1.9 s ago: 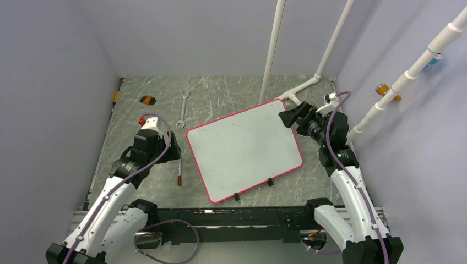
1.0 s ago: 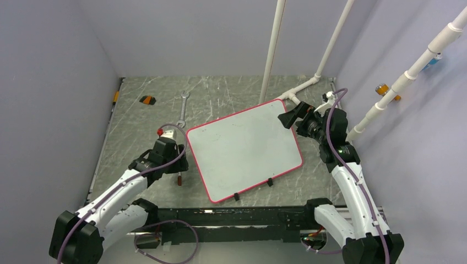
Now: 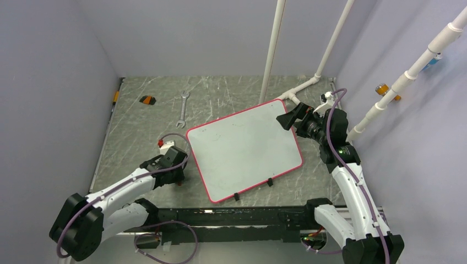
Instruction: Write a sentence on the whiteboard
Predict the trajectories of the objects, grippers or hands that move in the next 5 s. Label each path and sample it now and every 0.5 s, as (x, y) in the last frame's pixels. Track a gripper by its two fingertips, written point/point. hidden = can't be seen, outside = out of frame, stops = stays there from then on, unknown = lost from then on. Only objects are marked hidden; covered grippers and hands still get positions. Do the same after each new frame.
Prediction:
white marker pen: hidden hidden hidden hidden (185, 141) (208, 143) (219, 144) (226, 145) (229, 145) hidden hidden
red marker cap: (180, 181) (180, 181) (179, 176) (176, 165) (180, 158) (196, 159) (204, 157) (210, 156) (213, 154) (216, 152) (217, 152)
robot's left gripper: (175, 178)/(181, 176) (178, 176)/(178, 176) (177, 170)/(177, 170) (173, 158)/(173, 158) (182, 150)/(182, 150) (201, 153)/(201, 153) (210, 154)/(210, 154) (216, 153)/(216, 153) (220, 151)/(220, 151) stops
robot's right gripper: (278, 117)/(294, 123) (277, 118)/(293, 123) (272, 120)/(285, 124) (266, 121)/(278, 123) (254, 129)/(263, 127) (242, 140)/(247, 135) (236, 148)/(240, 142) (229, 146)/(232, 143) (225, 144)/(227, 143) stops

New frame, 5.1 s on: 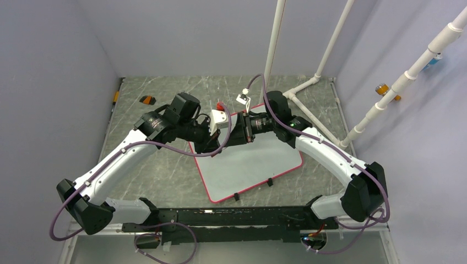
white marker pen: hidden hidden hidden (236, 140) (242, 134) (249, 128) (250, 127) (249, 130) stops
red marker cap: (217, 152) (217, 152) (215, 153) (219, 148) (225, 139) (231, 129) (232, 128) (230, 131) (229, 131) (214, 135) (187, 138)
robot's left gripper: (221, 150)/(221, 150) (221, 151)/(221, 151) (219, 151)/(219, 151) (215, 138)/(219, 153) (218, 129)/(222, 143) (226, 127)/(228, 136) (226, 126)/(229, 135) (228, 128)/(229, 136) (230, 134)/(230, 135) (210, 133)/(210, 133) (189, 140)/(189, 140)
robot's right gripper: (223, 145)/(224, 144) (223, 147)/(225, 146) (222, 147)/(223, 147) (227, 143)/(227, 143) (241, 130)/(241, 129) (244, 126)/(244, 125) (244, 127)/(244, 126) (243, 128)/(243, 127) (242, 128)/(242, 127) (244, 129)/(244, 128) (245, 131)/(245, 130)

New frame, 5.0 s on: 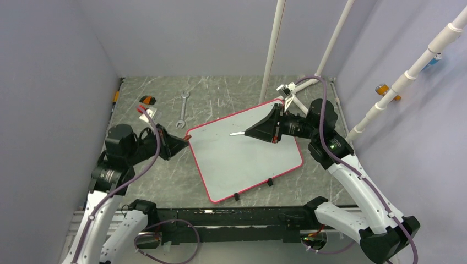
white marker pen: (249, 133) (253, 135) (254, 136) stops
red marker cap: (185, 139) hidden hidden (172, 171) stops
robot's left gripper: (187, 141)/(187, 141) (172, 165)/(172, 165) (166, 175)/(166, 175) (163, 176)/(172, 170) (156, 165)/(169, 157) (163, 116)/(179, 118) (202, 104)/(209, 109) (214, 113)/(216, 114) (222, 121)/(223, 122) (224, 125)/(225, 125) (225, 126)/(225, 126)
robot's right gripper: (245, 131)/(246, 131) (248, 135)/(249, 134) (250, 135)/(251, 134) stops

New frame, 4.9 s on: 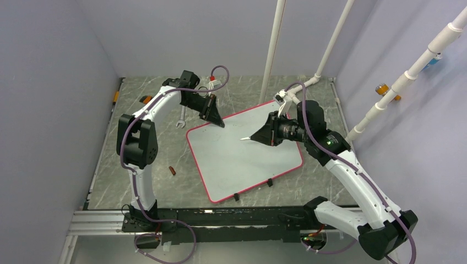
white marker pen: (258, 137) (256, 140) (241, 151) (227, 154) (221, 150) (220, 150) (217, 150) (217, 149) (214, 147) (214, 151) (220, 155)
robot's right gripper: (252, 137)/(253, 136) (250, 140)/(252, 139) (234, 150)/(236, 149) (222, 152)/(224, 151) (214, 145)/(215, 144) (214, 145)/(215, 144) (212, 146)/(214, 145) (212, 145)/(213, 144) (209, 143)/(211, 142) (211, 148)/(212, 147) (216, 153)/(218, 152)

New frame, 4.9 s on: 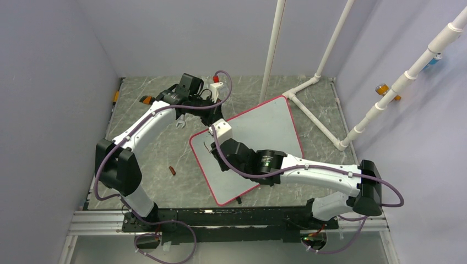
white marker pen: (220, 156) (221, 150) (223, 144) (220, 150) (225, 152) (223, 146) (222, 145) (229, 145) stops
robot's right gripper: (216, 154)/(217, 152) (218, 145)/(220, 144) (218, 140)/(220, 139) (214, 147)/(216, 145) (219, 149)/(221, 148) (219, 142)/(221, 140) (216, 141)/(218, 140) (223, 140)/(225, 139) (224, 138)/(226, 137) (221, 136)/(223, 135) (226, 141)/(228, 140)

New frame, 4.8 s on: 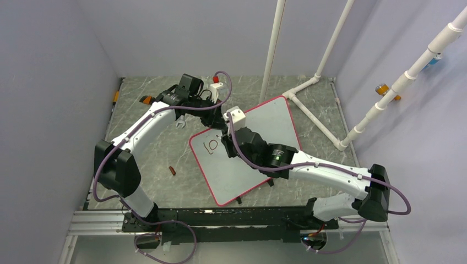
white marker pen: (230, 144) (232, 143) (234, 142) (235, 138) (241, 139) (243, 140) (245, 139) (246, 136) (243, 136) (243, 137) (246, 140)
robot's right gripper: (223, 139)/(225, 138) (228, 144)/(230, 143) (228, 139)/(230, 139) (228, 132)/(230, 131) (236, 133)/(239, 132) (236, 136)/(238, 135) (237, 135)/(239, 135) (240, 132)/(242, 131) (236, 131)/(238, 130) (234, 135)/(236, 134) (238, 138)/(240, 137)

